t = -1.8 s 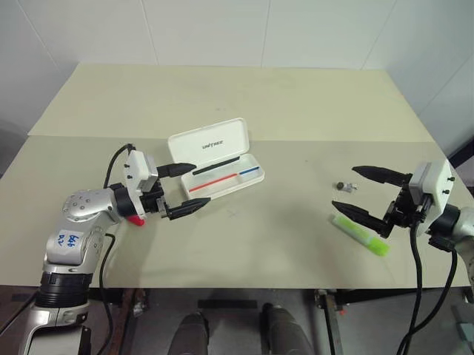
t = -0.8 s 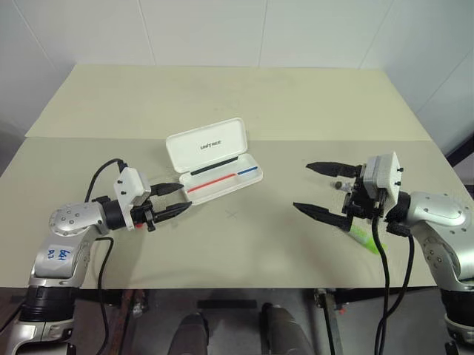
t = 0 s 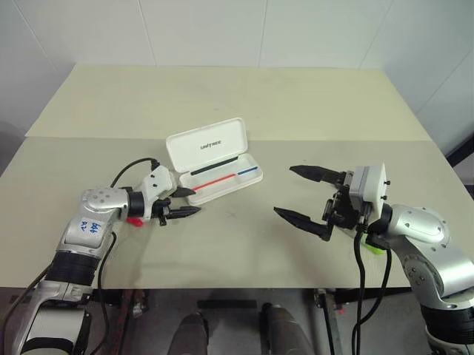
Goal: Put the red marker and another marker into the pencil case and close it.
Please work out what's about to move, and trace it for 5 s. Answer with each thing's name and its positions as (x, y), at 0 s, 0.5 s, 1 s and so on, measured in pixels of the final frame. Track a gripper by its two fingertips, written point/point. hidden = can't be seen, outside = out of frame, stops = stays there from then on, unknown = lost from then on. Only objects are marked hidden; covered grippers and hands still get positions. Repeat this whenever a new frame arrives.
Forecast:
white pencil case: (215, 161) (211, 158) (215, 159) (223, 162) (238, 178) (248, 193) (250, 197) stops
left gripper: (196, 192)/(201, 209) (200, 195)/(205, 212) (203, 196)/(206, 208) (206, 198)/(209, 204) (214, 213)/(216, 220) (218, 227)/(219, 234) (234, 220)/(232, 240) (188, 190)/(207, 206) (137, 188)/(173, 194) (118, 211)/(156, 208) (121, 219)/(147, 214)
right gripper: (290, 169)/(273, 208) (287, 164)/(270, 204) (285, 157)/(267, 199) (285, 152)/(267, 195) (290, 155)/(272, 197) (297, 159)/(278, 200) (295, 156)/(277, 197) (284, 156)/(269, 198) (274, 158)/(263, 200) (272, 160)/(264, 203) (273, 160)/(266, 204)

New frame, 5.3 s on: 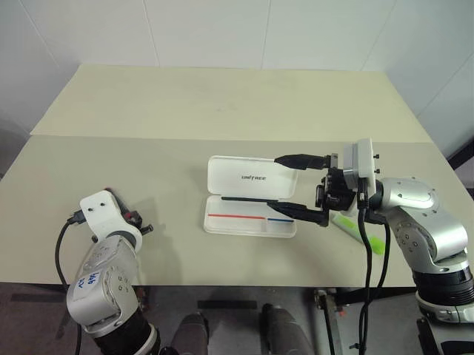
red-capped black marker: (121, 207) (116, 189) (167, 135) (230, 175) (246, 197) (248, 204) (250, 211) (248, 204) stops
green highlighter: (359, 234) (359, 234) (359, 234) (359, 234) (359, 234) (359, 234) (359, 234) (359, 234) (359, 233) (357, 226) (308, 210)
left gripper: (124, 218)/(136, 212) (117, 203)/(126, 199) (157, 151)/(167, 154) (215, 177)/(217, 188) (233, 191)/(232, 205) (237, 188)/(237, 211) (241, 185)/(241, 217) (238, 166)/(235, 207) (201, 171)/(195, 213) (192, 169)/(186, 211) (194, 178)/(187, 219)
right gripper: (274, 160)/(267, 203) (275, 159)/(267, 203) (302, 156)/(290, 198) (328, 160)/(311, 202) (332, 169)/(313, 209) (336, 170)/(314, 208) (339, 172)/(316, 207) (349, 195)/(329, 221) (368, 225)/(352, 244) (367, 227)/(357, 237) (317, 209)/(310, 222)

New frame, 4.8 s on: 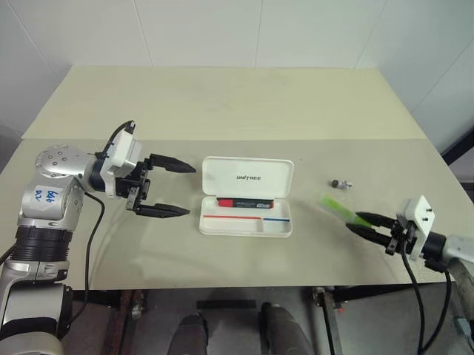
green highlighter: (346, 212) (265, 206) (233, 218) (230, 222) (230, 223) (232, 225) (231, 225) (226, 225) (228, 225) (223, 225) (224, 225)
small grey and black eraser: (341, 185) (341, 185) (341, 185) (341, 185) (341, 185) (341, 185) (341, 185) (339, 183) (342, 183) (329, 186) (308, 190)
left gripper: (196, 171)/(190, 212) (190, 187)/(184, 226) (189, 199)/(183, 238) (190, 202)/(183, 242) (190, 202)/(183, 242) (194, 198)/(188, 237) (205, 187)/(202, 227) (217, 178)/(216, 217) (218, 175)/(217, 216) (217, 177)/(216, 218) (213, 180)/(212, 220)
right gripper: (355, 214)/(346, 225) (274, 204)/(270, 219) (241, 213)/(239, 228) (238, 217)/(236, 232) (230, 204)/(229, 230) (249, 192)/(247, 224) (312, 180)/(300, 207) (351, 172)/(334, 193) (346, 173)/(333, 194) (332, 183)/(326, 192) (311, 188)/(307, 197)

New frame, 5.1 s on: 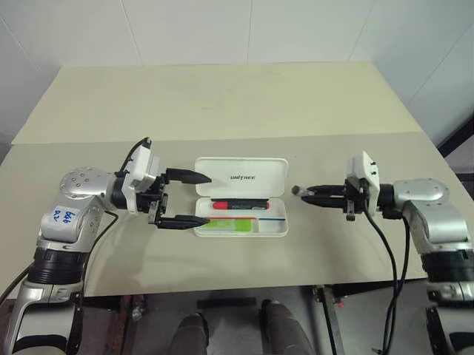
white pencil case: (241, 197) (243, 197) (247, 197) (247, 197) (247, 197) (249, 197) (250, 197) (250, 197) (250, 197) (250, 197) (250, 209)
green highlighter: (224, 225) (226, 224) (228, 224) (228, 224) (228, 224) (231, 224) (231, 224) (231, 224) (231, 224) (231, 224) (232, 231)
small grey and black eraser: (302, 192) (274, 216) (273, 222) (275, 223) (278, 227) (280, 228) stops
left gripper: (212, 180)/(210, 220) (212, 186)/(210, 226) (212, 189)/(210, 229) (212, 187)/(210, 228) (213, 185)/(210, 225) (200, 183)/(200, 221) (192, 182)/(194, 197) (185, 167)/(186, 171) (186, 155)/(187, 159) (206, 158)/(207, 163) (211, 173)/(212, 177)
right gripper: (306, 189)/(301, 198) (278, 211)/(274, 222) (276, 217)/(273, 227) (277, 217)/(276, 231) (271, 192)/(272, 226) (320, 183)/(314, 218) (340, 175)/(330, 210) (340, 174)/(328, 209) (339, 172)/(326, 207) (338, 170)/(324, 206) (335, 171)/(321, 206)

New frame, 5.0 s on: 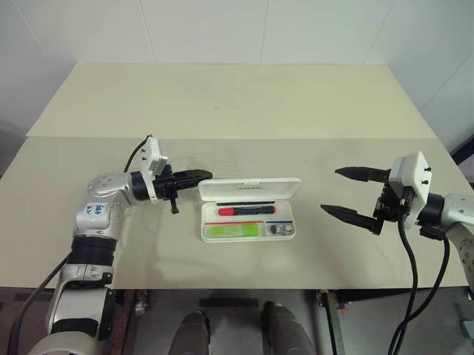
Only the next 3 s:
white pencil case: (250, 209) (250, 219) stops
left gripper: (211, 173)/(212, 177) (230, 212)/(229, 216) (236, 216)/(236, 220) (243, 220)/(242, 225) (247, 204)/(247, 208) (197, 172)/(201, 186) (187, 158)/(197, 189)
right gripper: (335, 171)/(321, 206) (333, 171)/(319, 206) (330, 170)/(314, 206) (327, 169)/(310, 205) (321, 170)/(305, 205) (324, 169)/(309, 203) (351, 162)/(334, 195)

